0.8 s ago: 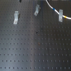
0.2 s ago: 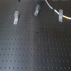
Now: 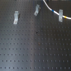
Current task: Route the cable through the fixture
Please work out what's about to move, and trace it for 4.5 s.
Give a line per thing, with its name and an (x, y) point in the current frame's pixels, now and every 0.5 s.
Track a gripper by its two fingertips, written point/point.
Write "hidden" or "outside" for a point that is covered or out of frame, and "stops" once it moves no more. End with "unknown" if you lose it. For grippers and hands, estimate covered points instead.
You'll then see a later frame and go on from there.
white cable with colored bands: (55, 12) (54, 10) (54, 9) (53, 9) (53, 9) (53, 9) (52, 10) (52, 11) (52, 11) (52, 12)
robot gripper: outside outside (37, 1)/(38, 0) (36, 3)/(37, 3) (36, 5)/(37, 4) (35, 5)/(37, 5) (35, 5)/(37, 5) (35, 5)/(36, 5) (35, 5)/(37, 5) (36, 5)/(38, 5)

